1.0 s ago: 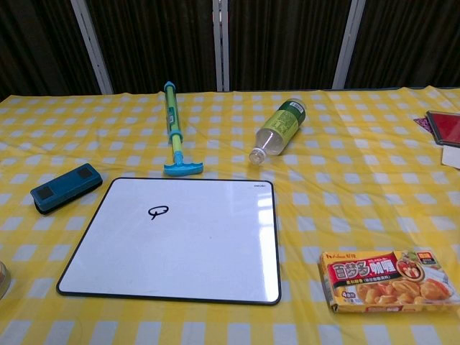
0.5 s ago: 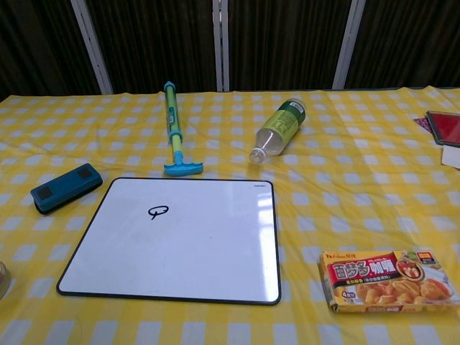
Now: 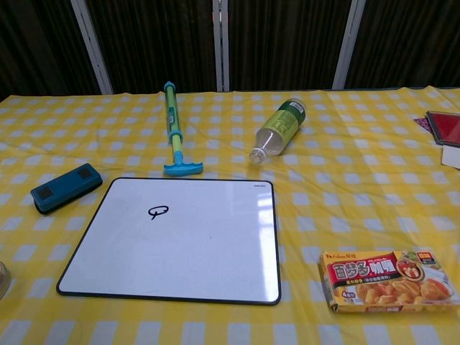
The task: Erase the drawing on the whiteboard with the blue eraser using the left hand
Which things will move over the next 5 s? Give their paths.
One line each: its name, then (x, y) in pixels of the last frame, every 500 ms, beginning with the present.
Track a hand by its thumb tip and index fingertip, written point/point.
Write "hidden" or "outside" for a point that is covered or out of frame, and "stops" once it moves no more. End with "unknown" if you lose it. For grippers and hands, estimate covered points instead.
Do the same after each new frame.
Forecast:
blue eraser: (67, 188) (67, 188) (67, 188) (67, 188) (67, 188) (67, 188) (70, 180) (103, 145) (150, 175) (166, 203) (181, 205)
left robot hand: outside outside (7, 198)/(19, 149) (32, 201)/(44, 154) (60, 204)/(71, 164) (61, 206)/(72, 169) (62, 198)/(72, 166) (98, 162)/(106, 131) (137, 191)/(160, 159) (153, 220)/(176, 187) (170, 223)/(190, 190)

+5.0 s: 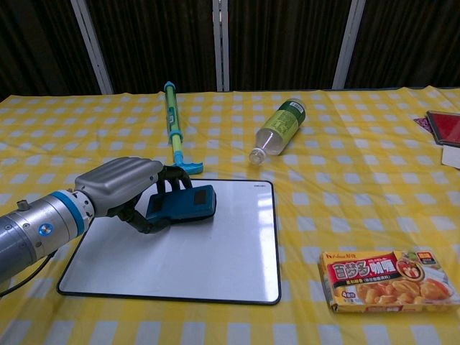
blue eraser: (181, 205) (157, 193) (183, 196) (216, 203) (201, 201) (169, 203) (179, 197) (192, 185) (164, 172) (83, 183) (76, 198)
left robot hand: (170, 223)/(190, 190) (146, 210)/(166, 179) (172, 213)/(192, 181) (205, 219)/(224, 187) (190, 218)/(209, 187) (158, 219)/(177, 187) (167, 214)/(186, 181) (180, 203)/(199, 169) (152, 188)/(172, 156) (70, 198)/(95, 169) (34, 213)/(73, 140)

